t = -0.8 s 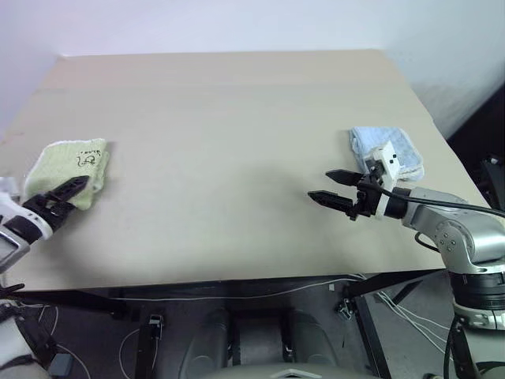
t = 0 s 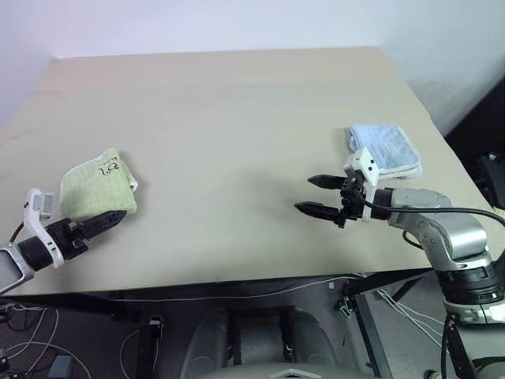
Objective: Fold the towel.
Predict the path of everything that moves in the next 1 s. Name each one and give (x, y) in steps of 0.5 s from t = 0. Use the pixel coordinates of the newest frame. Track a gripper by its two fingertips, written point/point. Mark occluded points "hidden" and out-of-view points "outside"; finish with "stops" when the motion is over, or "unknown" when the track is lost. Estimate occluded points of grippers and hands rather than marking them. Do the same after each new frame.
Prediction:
left gripper: (127, 212)/(122, 217) (137, 216)/(147, 214) (134, 218)/(159, 233)
right gripper: (307, 180)/(294, 205) (298, 183)/(287, 211) (294, 180)/(286, 212)

